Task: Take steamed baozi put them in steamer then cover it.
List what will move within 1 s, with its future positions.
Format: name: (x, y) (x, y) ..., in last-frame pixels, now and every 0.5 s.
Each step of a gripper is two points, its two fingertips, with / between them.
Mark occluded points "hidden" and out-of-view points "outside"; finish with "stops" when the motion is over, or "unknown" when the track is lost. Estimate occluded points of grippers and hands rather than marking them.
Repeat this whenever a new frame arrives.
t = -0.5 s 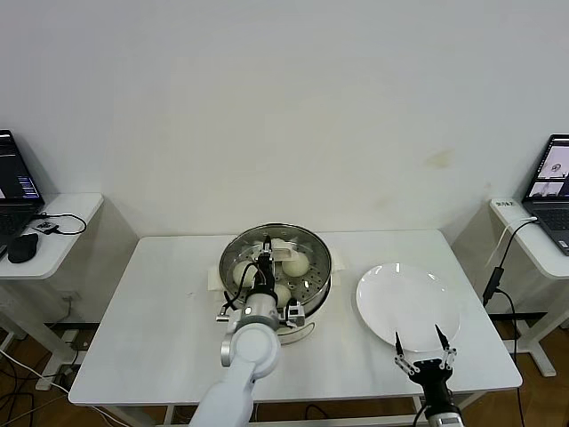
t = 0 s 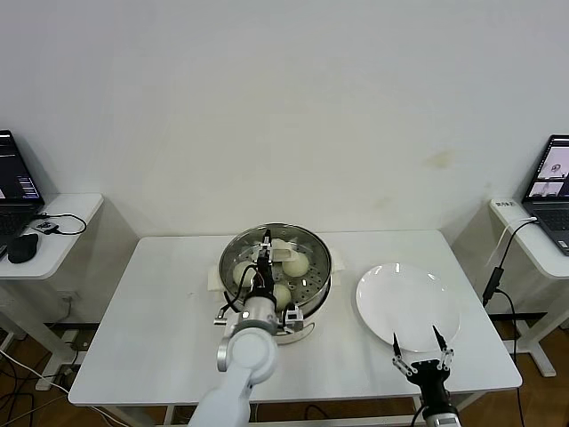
robot's left gripper: (268, 231)/(270, 244) (252, 239)/(263, 265) (183, 285)/(220, 303)

